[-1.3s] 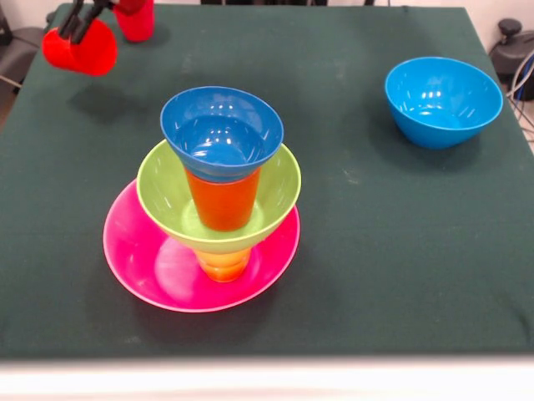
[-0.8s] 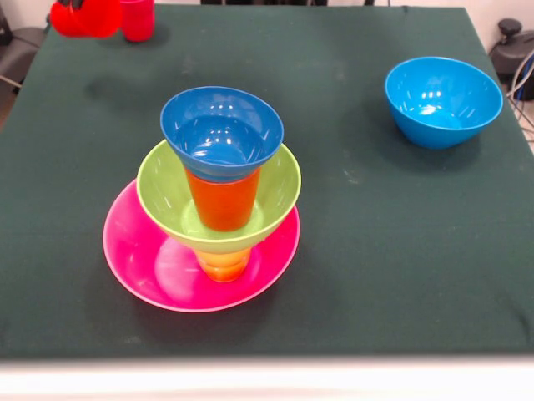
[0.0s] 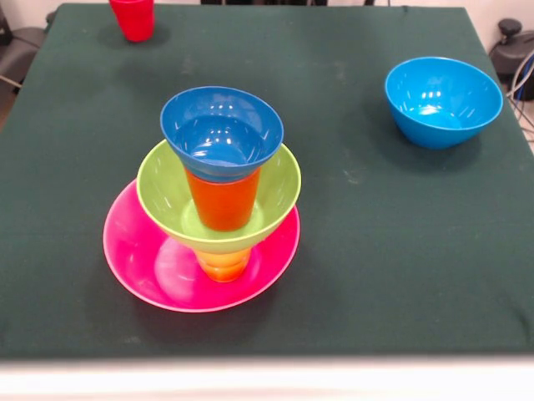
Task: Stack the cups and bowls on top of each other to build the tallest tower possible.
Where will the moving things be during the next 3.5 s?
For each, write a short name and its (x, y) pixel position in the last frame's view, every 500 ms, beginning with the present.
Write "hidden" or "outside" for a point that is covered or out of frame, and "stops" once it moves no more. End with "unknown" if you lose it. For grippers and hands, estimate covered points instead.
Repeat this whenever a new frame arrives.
red plastic cup: hidden hidden hidden (154, 2) (168, 5) (179, 9) (182, 13) (183, 15)

